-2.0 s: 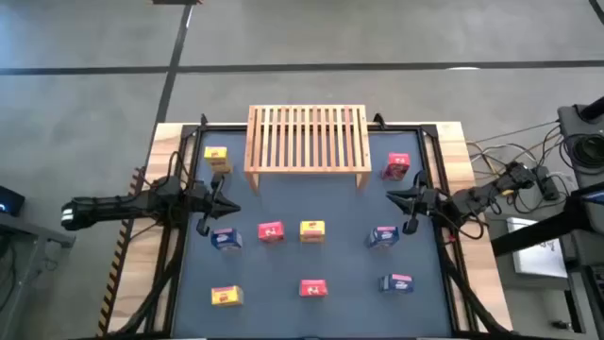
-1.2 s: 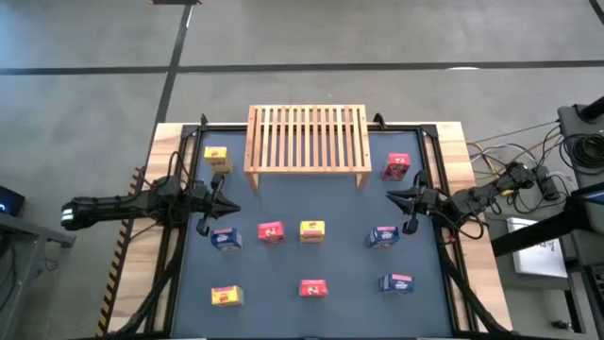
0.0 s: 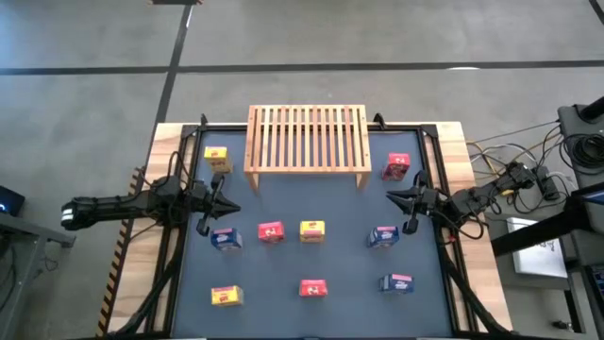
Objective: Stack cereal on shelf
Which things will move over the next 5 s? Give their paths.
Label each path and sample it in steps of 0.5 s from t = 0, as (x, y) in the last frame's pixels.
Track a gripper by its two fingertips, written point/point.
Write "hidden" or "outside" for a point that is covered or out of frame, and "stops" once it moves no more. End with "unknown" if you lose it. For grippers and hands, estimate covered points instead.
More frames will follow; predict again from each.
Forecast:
robot's right gripper: (384, 198)/(385, 196) (384, 198)/(385, 196) (384, 197)/(385, 196) (384, 197)/(385, 196) (384, 197)/(385, 196) (384, 197)/(385, 196) (384, 198)/(385, 196) (398, 207)/(398, 205) (388, 228)/(388, 227) (399, 236)/(398, 234) (396, 228)/(396, 226)

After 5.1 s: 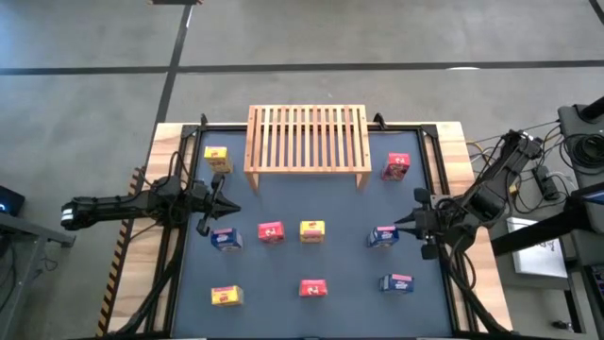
robot's right gripper: (396, 229)/(396, 224) (393, 234)/(392, 220) (394, 238)/(393, 219) (389, 236)/(391, 214) (390, 235)/(391, 213) (393, 239)/(391, 217) (393, 245)/(390, 224) stops

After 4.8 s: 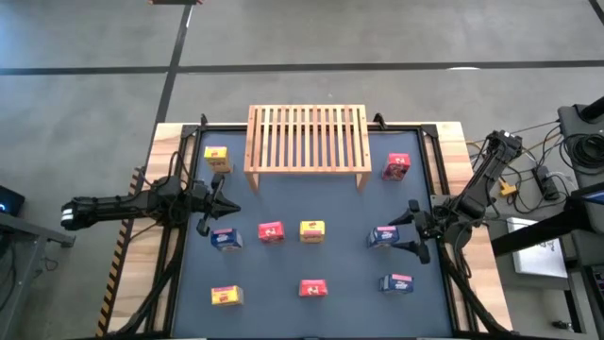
blue cereal box: (383, 237) (383, 237) (383, 237) (383, 237) (383, 235) (385, 231) (387, 221) (387, 207) (380, 203) (364, 201) (340, 195)
robot's right gripper: (392, 245)/(390, 226) (392, 245)/(390, 226) (392, 245)/(390, 226) (391, 242)/(390, 226) (391, 240)/(390, 228) (390, 241)/(389, 228) (389, 228)/(389, 215) (387, 218)/(388, 205) (380, 210)/(381, 198) (367, 208)/(369, 194) (343, 201)/(343, 188)

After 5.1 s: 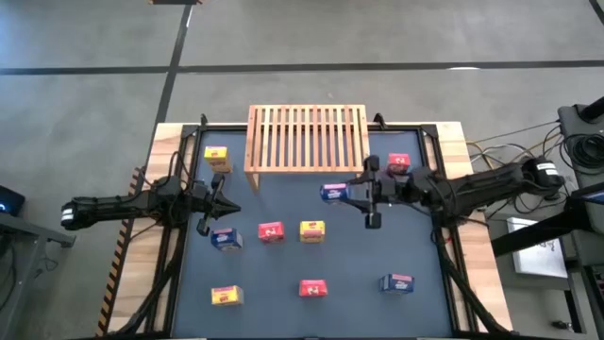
blue cereal box: (335, 194) (326, 151) (342, 116) (343, 111) stops
robot's right gripper: (339, 197)/(339, 184) (328, 151)/(329, 139) (347, 112)/(349, 101) (348, 103)/(349, 94) (344, 103)/(344, 95) (346, 106)/(346, 94) (355, 106)/(354, 91) (366, 139)/(365, 121) (379, 159)/(378, 142) (375, 166)/(374, 150) (366, 171)/(365, 155)

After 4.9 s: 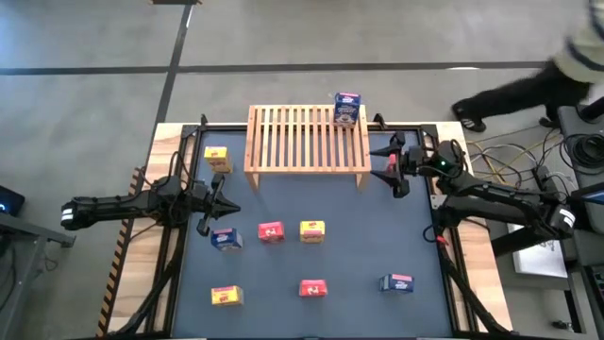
robot's left gripper: (241, 209)/(241, 209) (241, 209)/(241, 209) (238, 205)/(238, 205) (234, 198)/(234, 198) (231, 190)/(231, 190) (232, 215)/(232, 215) (226, 233)/(228, 241) (223, 228)/(227, 240) (223, 233)/(226, 246) stops
robot's right gripper: (369, 170)/(369, 154) (349, 182)/(345, 168) (349, 184)/(346, 170) (350, 185)/(346, 170) (351, 185)/(347, 171) (356, 188)/(352, 174) stops

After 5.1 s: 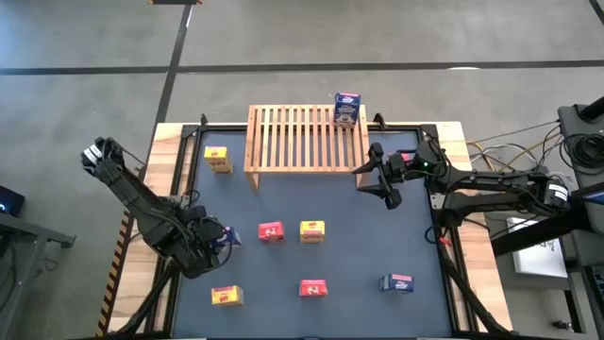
blue cereal box: (226, 238) (227, 233) (233, 226) (249, 212) (269, 204) (287, 200) (301, 209) (306, 209) (309, 210) stops
robot's left gripper: (220, 231)/(223, 244) (220, 232)/(222, 242) (223, 219)/(226, 230) (235, 204)/(239, 215) (258, 197)/(262, 208) (277, 195)/(281, 206) (292, 205)/(295, 217) (293, 203)/(297, 215) (296, 203)/(300, 214) (305, 202)/(308, 214) (307, 202)/(310, 213)
robot's right gripper: (357, 188)/(352, 173) (356, 186)/(352, 172) (353, 187)/(350, 173) (350, 189)/(348, 174) (350, 190)/(347, 175) (346, 197)/(343, 182) (336, 203)/(332, 188) (326, 214)/(321, 196) stops

